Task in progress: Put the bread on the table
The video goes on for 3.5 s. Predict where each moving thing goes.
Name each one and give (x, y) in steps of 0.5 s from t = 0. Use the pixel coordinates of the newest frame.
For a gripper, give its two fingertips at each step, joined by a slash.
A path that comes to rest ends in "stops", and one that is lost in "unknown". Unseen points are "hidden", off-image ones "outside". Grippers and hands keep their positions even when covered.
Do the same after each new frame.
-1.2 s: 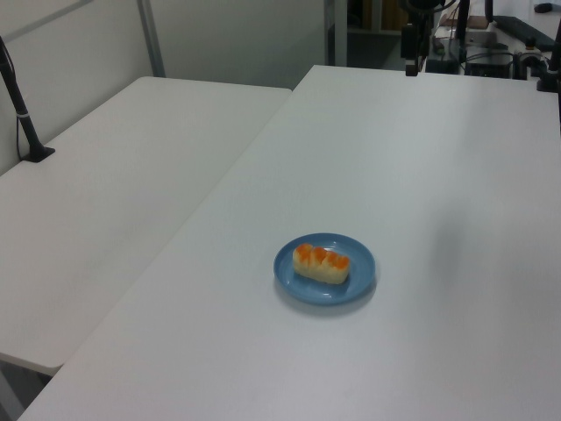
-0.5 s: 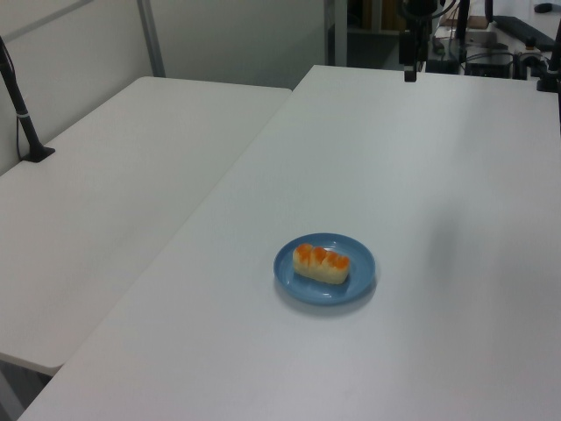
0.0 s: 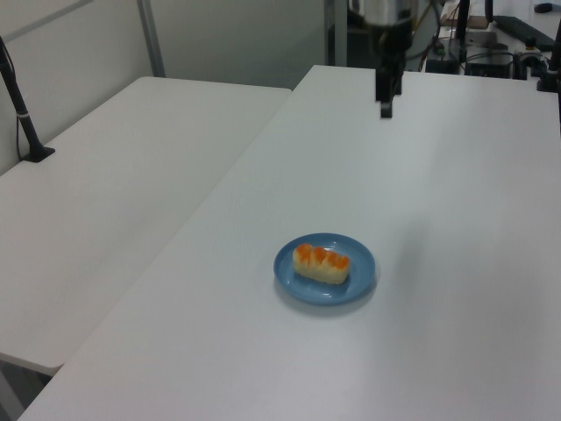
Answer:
bread roll with orange top: (321, 264) (321, 264) (321, 264) (320, 267) (322, 233) (329, 198) (347, 190) (350, 192)
gripper: (397, 96)/(388, 117) (350, 176)/(334, 200) (335, 238)/(319, 264) (330, 252)/(316, 276) (320, 259)/(315, 267) (334, 189)/(331, 197) (357, 187)/(353, 201) (354, 137)/(345, 162)

